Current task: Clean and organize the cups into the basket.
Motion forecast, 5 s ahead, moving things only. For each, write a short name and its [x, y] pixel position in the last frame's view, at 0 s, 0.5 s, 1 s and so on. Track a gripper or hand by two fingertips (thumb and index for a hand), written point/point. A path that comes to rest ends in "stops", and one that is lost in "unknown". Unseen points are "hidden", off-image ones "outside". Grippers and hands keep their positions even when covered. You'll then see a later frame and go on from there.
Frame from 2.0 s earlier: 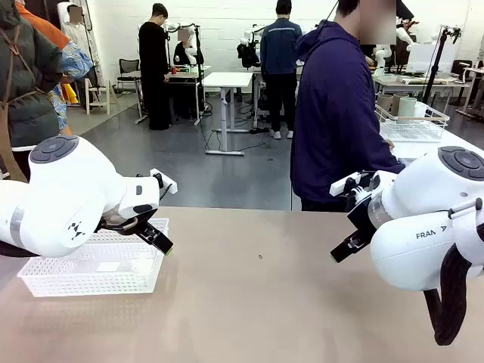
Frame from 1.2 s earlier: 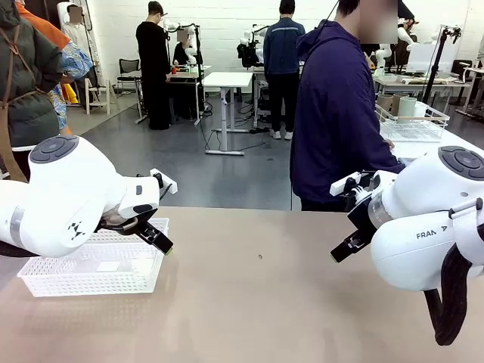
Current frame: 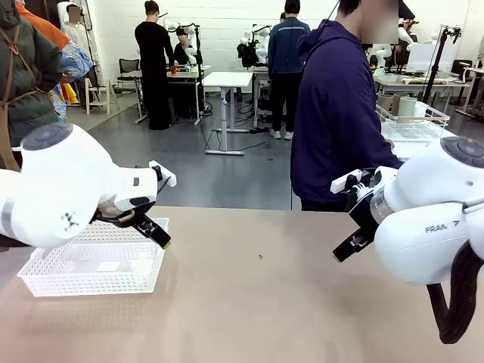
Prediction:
blue cloth: [412, 163] [412, 150] [422, 110] [418, 119] [423, 109] [423, 109] [419, 103] [417, 111] [414, 121] [412, 121] [421, 107]
hand on the left: outside outside [427, 108]/[436, 106] outside outside outside outside outside outside outside [420, 104]/[427, 102]
hand on the right: [388, 143]/[394, 147] outside [408, 101]/[414, 92] [401, 102]/[406, 97] outside outside outside [411, 98]/[420, 101] outside outside outside
robot's left gripper: [165, 244]/[142, 226] [129, 220]/[107, 196] [110, 228]/[89, 200] [109, 203]/[93, 200] [68, 150]/[66, 184] [10, 144]/[8, 182] outside stops
robot's right gripper: [364, 241]/[338, 258] [414, 234]/[381, 257] [427, 232]/[392, 258] [434, 223]/[409, 226] outside outside outside stops

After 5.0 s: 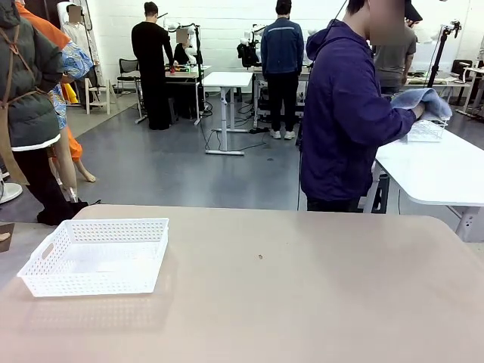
green cup: hidden [426, 101] [424, 107] [424, 109] [424, 109] [424, 110] [423, 126] [421, 147] [416, 173] [406, 206] [396, 239]
blue cloth: [421, 107] [424, 116] [421, 126] [420, 129] [419, 129] [418, 129] [422, 140] [428, 154] [431, 163] stops
hand on the left: [420, 104]/[427, 102] [415, 109]/[425, 108] [414, 115]/[424, 116] outside outside outside outside outside [403, 166]/[418, 181] [392, 180]/[401, 195] [382, 193]/[385, 210]
hand on the right: outside [409, 95]/[418, 89] [414, 102]/[425, 96] [416, 103]/[426, 98] [416, 103]/[426, 98] [417, 103]/[426, 98] [419, 114]/[431, 110] [422, 128]/[437, 125] [422, 138]/[438, 136] [416, 141]/[431, 140] [410, 145]/[425, 143]

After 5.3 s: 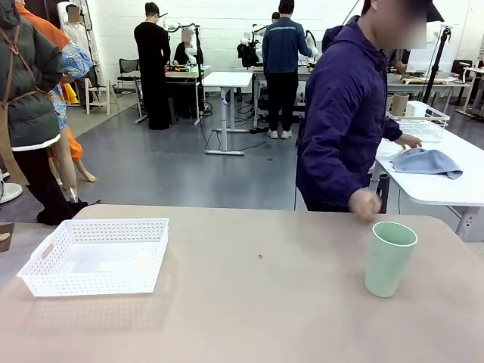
brown cup: [385, 107] hidden hidden hidden hidden hidden hidden [421, 107] [417, 106] [414, 105] hidden
blue cloth: [427, 163] [427, 160] [418, 141] [414, 118] [417, 113] [418, 118] [420, 125] [411, 123] [413, 125] [415, 128] [410, 128]
hand on the left: [376, 201]/[375, 219] [431, 153]/[438, 161] outside outside outside outside outside outside outside outside outside
hand on the right: [406, 147]/[420, 145] outside outside outside outside outside outside [433, 115]/[444, 110] outside outside outside
robot's left gripper: outside outside [18, 196]/outside [17, 196]/outside [28, 204]/outside [40, 222]/outside [44, 226]/[2, 235] [43, 228]/[1, 235] [48, 231]/[6, 237] [53, 235]/[11, 238] [59, 242]/[18, 243]
robot's right gripper: outside outside [479, 239]/outside [482, 236]/outside [450, 235]/[463, 262] [416, 252]/[429, 279] [410, 251]/[421, 277] [406, 254]/[417, 278] [403, 256]/[414, 280] [395, 260]/[407, 284] [386, 260]/[398, 283]

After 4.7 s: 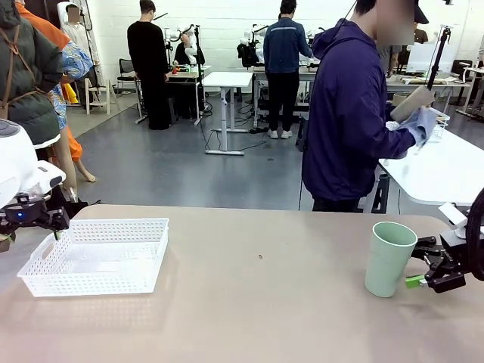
white plastic basket: [95, 257] [95, 257] [95, 257] [95, 257] [95, 257] [96, 256] [98, 253] [98, 253] [102, 252] [128, 249] [161, 250]
green cup: [389, 259] [389, 259] [384, 256] [383, 256] [383, 256] [382, 256] [382, 256] [382, 256] [386, 248] [406, 211] [433, 168]
blue cloth: [416, 129] [405, 128] [409, 130] [408, 131] [409, 124] [407, 127] [406, 125] [406, 126] [409, 134] stops
robot's left gripper: [55, 237]/[14, 240] [61, 244]/[21, 246] [66, 249]/[27, 249] [70, 252]/[32, 251] [59, 256]/[50, 256] [54, 254]/[53, 254] [58, 253]/[54, 252] [57, 252]/[55, 252] [58, 252]/[56, 252] [77, 246]/[75, 245] [115, 243]/[112, 243]
robot's right gripper: [393, 260]/[405, 283] [380, 261]/[392, 283] [372, 258]/[383, 280] [368, 258]/[380, 280] [367, 262]/[374, 278] [367, 269]/[368, 272] [367, 265]/[372, 275] [366, 264]/[373, 277] [368, 258]/[377, 277] [391, 215]/[396, 234] [417, 168]/[421, 186]

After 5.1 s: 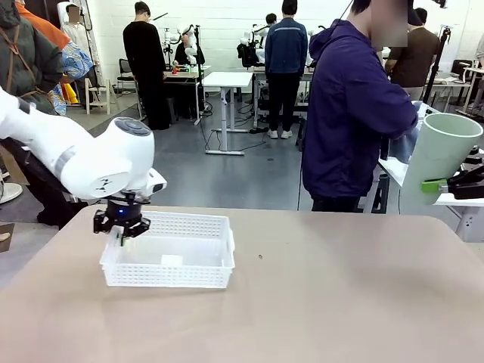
white plastic basket: [168, 250] [207, 255] [241, 259] [256, 258] [262, 258] stops
green cup: [439, 160] [434, 166] [431, 172] [431, 172] [431, 172] [389, 173] [329, 193] [304, 213] [298, 223] [291, 232] [284, 240]
blue cloth: [408, 132] [418, 118] [424, 109] [421, 119] [417, 129] [413, 129] hidden hidden hidden hidden hidden
robot's left gripper: [123, 243]/[120, 243] [160, 245]/[158, 245] [193, 249]/[191, 248] [203, 248]/[201, 247] stops
robot's right gripper: [417, 169]/[420, 187] [410, 180]/[414, 198] [410, 179]/[414, 197] [410, 179]/[414, 197] [410, 179]/[414, 197] [381, 178]/[384, 195] [332, 203]/[334, 222] [308, 224]/[315, 246] [308, 224]/[315, 246] [294, 237]/[302, 261] [291, 238]/[296, 261]

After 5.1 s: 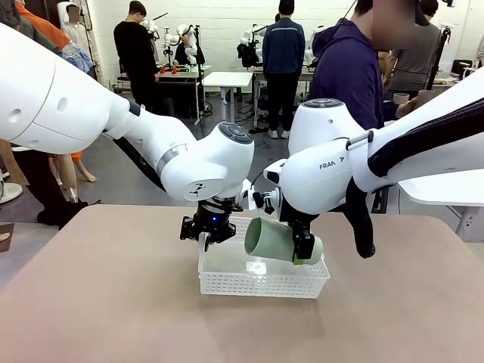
green cup: [283, 242] [281, 244] [280, 252] [281, 260] [282, 261] [283, 262] stops
brown cup: [420, 104] hidden hidden hidden hidden hidden hidden [420, 123] [413, 129] [430, 134] [402, 194]
blue cloth: hidden hidden hidden hidden hidden hidden hidden [437, 149] [447, 169] stops
hand on the left: outside outside outside outside outside outside outside [437, 139]/[444, 145] [427, 150]/[425, 162] [420, 141]/[439, 147] [386, 194]/[399, 206]
hand on the right: [408, 108]/[418, 99] outside outside outside outside [405, 115]/[412, 113] [409, 120]/[412, 117] [413, 129]/[411, 125] [405, 135]/[403, 131] [414, 138]/[421, 132] [414, 151]/[425, 147]
robot's right gripper: [291, 240]/[296, 262] [288, 245]/[292, 267] [287, 249]/[290, 272] [285, 244]/[289, 271] [290, 233]/[294, 260] [323, 208]/[331, 237] [383, 207]/[397, 235] [416, 229]/[435, 257] stops

